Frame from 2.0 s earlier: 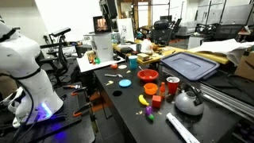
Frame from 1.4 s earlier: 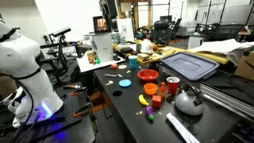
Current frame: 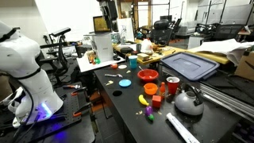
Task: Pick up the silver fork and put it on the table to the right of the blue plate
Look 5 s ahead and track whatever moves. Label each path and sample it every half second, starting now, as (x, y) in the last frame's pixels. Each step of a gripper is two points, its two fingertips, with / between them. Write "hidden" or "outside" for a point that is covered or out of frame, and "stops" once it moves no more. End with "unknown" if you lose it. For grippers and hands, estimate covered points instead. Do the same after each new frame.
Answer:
gripper: (116, 30)/(110, 28) (119, 39)/(115, 37) (124, 49)/(120, 47) (123, 55)/(119, 52) (122, 59)/(118, 55) (119, 60)/(116, 57) (117, 63)/(115, 59) (115, 64)/(114, 60) (114, 66)/(113, 62) (113, 68)/(113, 64) (113, 70)/(112, 66)

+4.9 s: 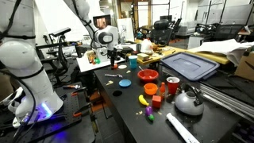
silver fork: (114, 75) (114, 75) (114, 75) (114, 75) (114, 75) (114, 74) (115, 72) (116, 73) (119, 77) (122, 81) (122, 85)
gripper: (113, 69)/(113, 65) (111, 73)/(111, 69) (111, 76)/(111, 72) (114, 78)/(114, 74) (115, 78)/(116, 75) (118, 75)/(118, 75) (118, 71)/(118, 71) (121, 72)/(121, 72) (124, 76)/(124, 75) (126, 82)/(127, 81) (126, 86)/(126, 86)

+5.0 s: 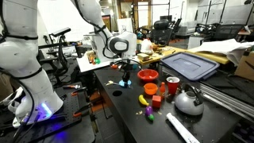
silver fork: (122, 85) (125, 87) (127, 88) (128, 89) stops
gripper: (126, 86)/(126, 86) (128, 87)/(128, 87) (132, 89)/(132, 88) (131, 88)/(132, 87) (131, 78)/(131, 75) (126, 68)/(126, 65) (124, 62)/(122, 59) (122, 59)/(119, 57) (121, 58)/(118, 56) (120, 55)/(116, 54) (119, 51)/(115, 50)

